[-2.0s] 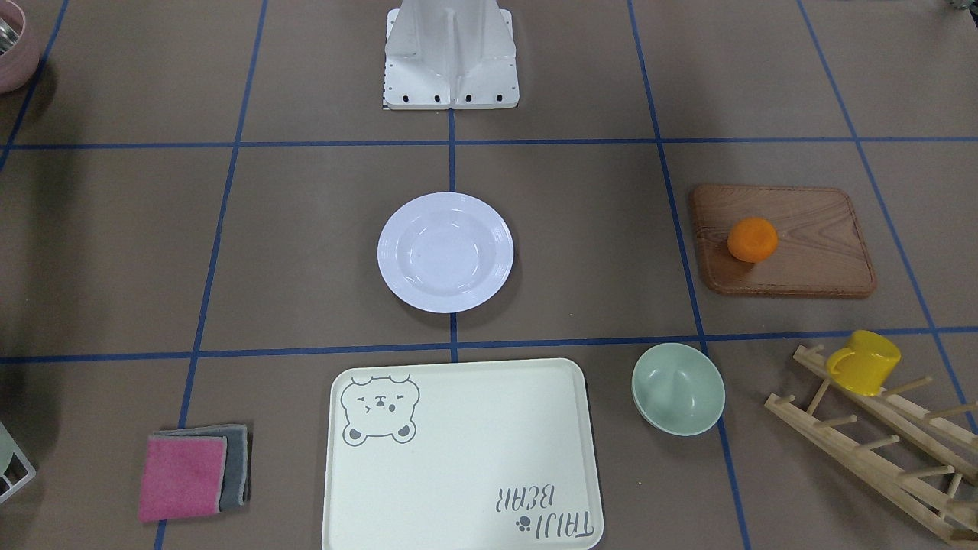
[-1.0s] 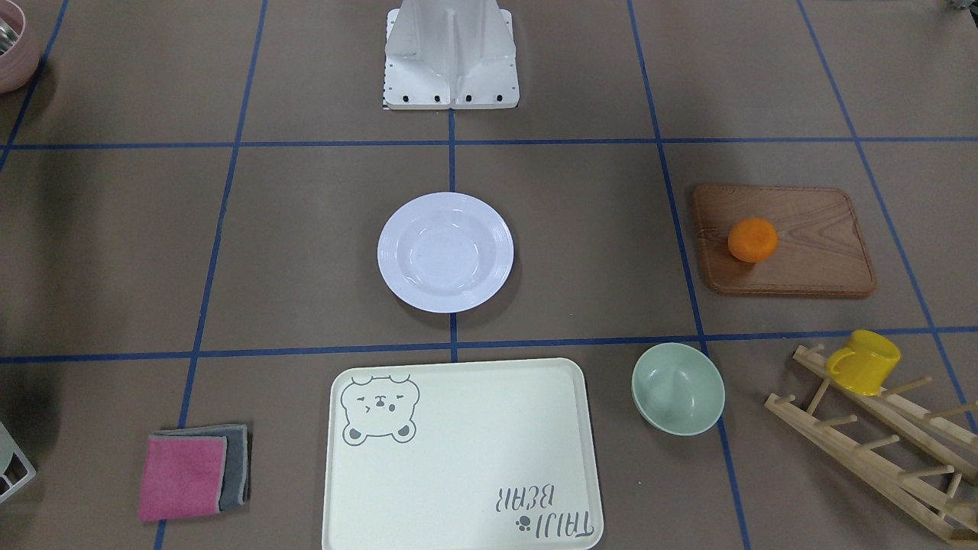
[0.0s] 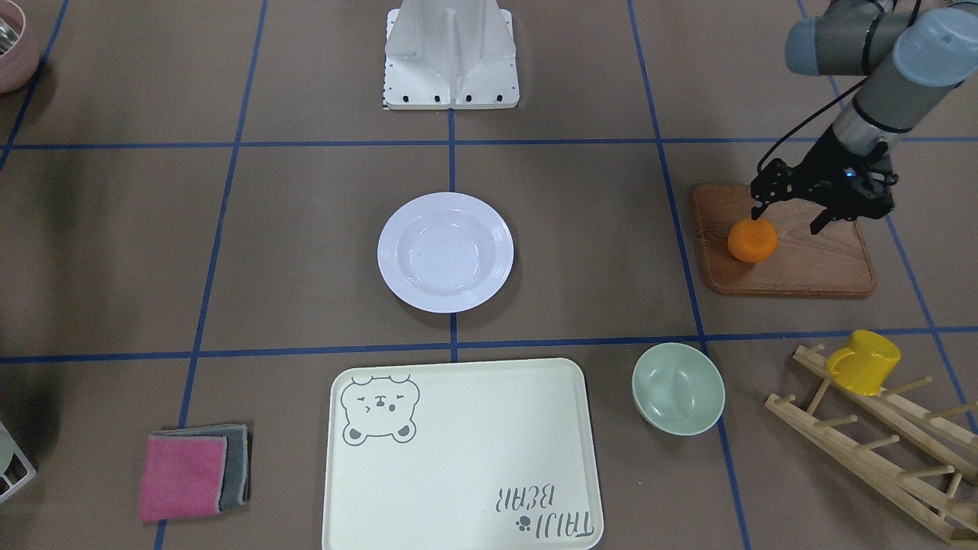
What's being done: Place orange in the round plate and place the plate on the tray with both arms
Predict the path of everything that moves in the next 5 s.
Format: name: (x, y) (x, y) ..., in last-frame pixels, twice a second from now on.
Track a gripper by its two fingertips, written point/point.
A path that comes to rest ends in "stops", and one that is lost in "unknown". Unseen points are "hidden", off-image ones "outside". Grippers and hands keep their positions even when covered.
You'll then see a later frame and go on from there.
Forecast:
orange: (752, 240) (752, 240) (752, 240) (726, 234) (612, 240) (505, 246) (461, 246) (429, 245) stops
robot's left gripper: (811, 232)/(756, 219) (790, 242)/(737, 230) (778, 256)/(727, 244) (753, 251)/(712, 240) (659, 254)/(616, 247) (520, 262)/(476, 260) (461, 253)/(418, 252) (463, 254)/(408, 251) (614, 272)/(555, 261) (884, 276)/(820, 260) outside/(976, 230)
robot's right gripper: outside outside outside outside outside (24, 256)/outside (60, 259)/outside (86, 267)/(28, 265) (153, 265)/(112, 257) (257, 240)/(233, 231) (345, 191)/(327, 190)

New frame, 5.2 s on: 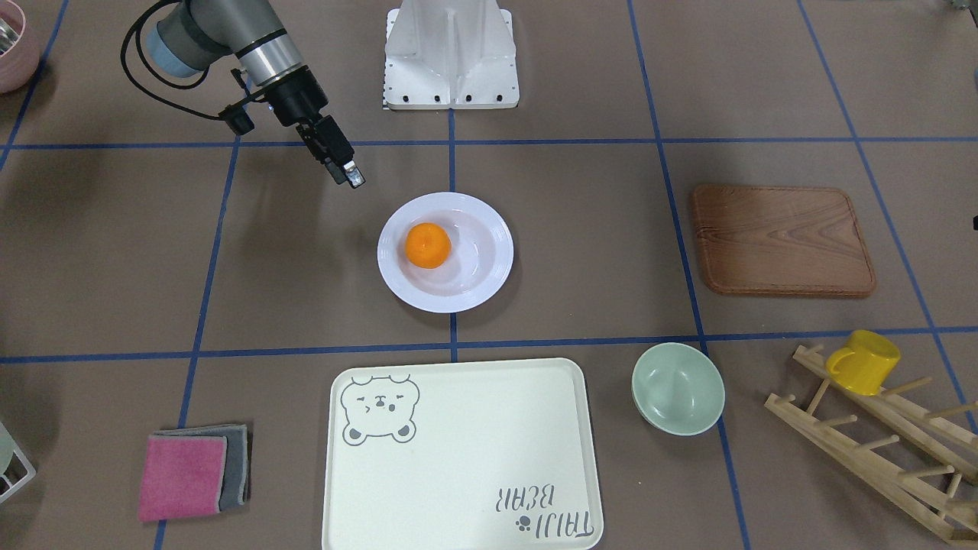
orange: (428, 244) (428, 244) (428, 244) (429, 256) (433, 285) (437, 314) (439, 352) (440, 399) (441, 445) (444, 462) (447, 461)
white round plate: (445, 252) (445, 252) (445, 252) (443, 259) (439, 276) (436, 294) (439, 327) (448, 376) (457, 425) (460, 443) (460, 443)
robot's right gripper: (360, 186)/(345, 182) (383, 200)/(370, 193) (400, 208)/(389, 202) (408, 223)/(401, 218) (406, 228)/(405, 227) (390, 244)/(390, 244) (390, 300)/(390, 300) (423, 388)/(422, 387) (400, 364)/(387, 359) (288, 356)/(240, 345) (72, 342)/(2, 340)

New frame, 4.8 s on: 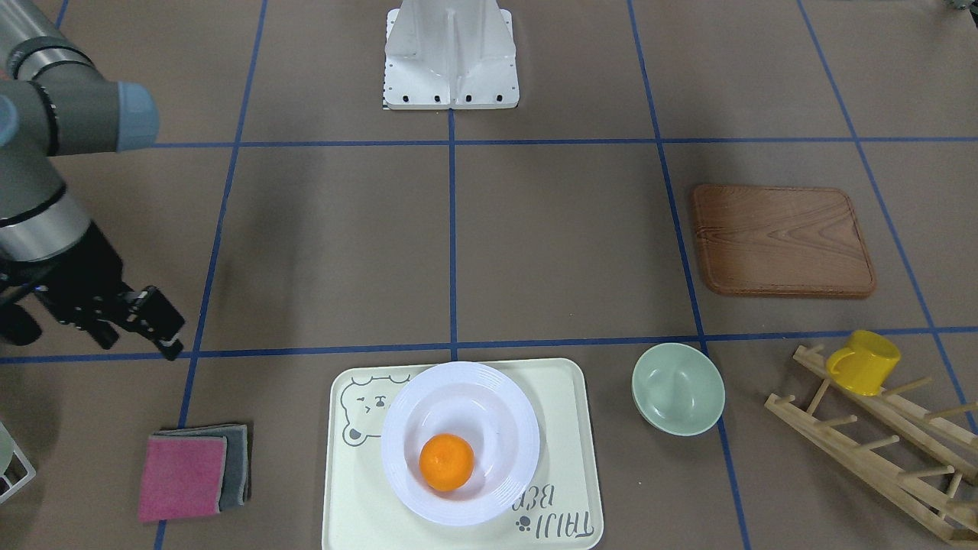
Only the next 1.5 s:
robot's right gripper: (179, 353)/(120, 345) outside outside outside

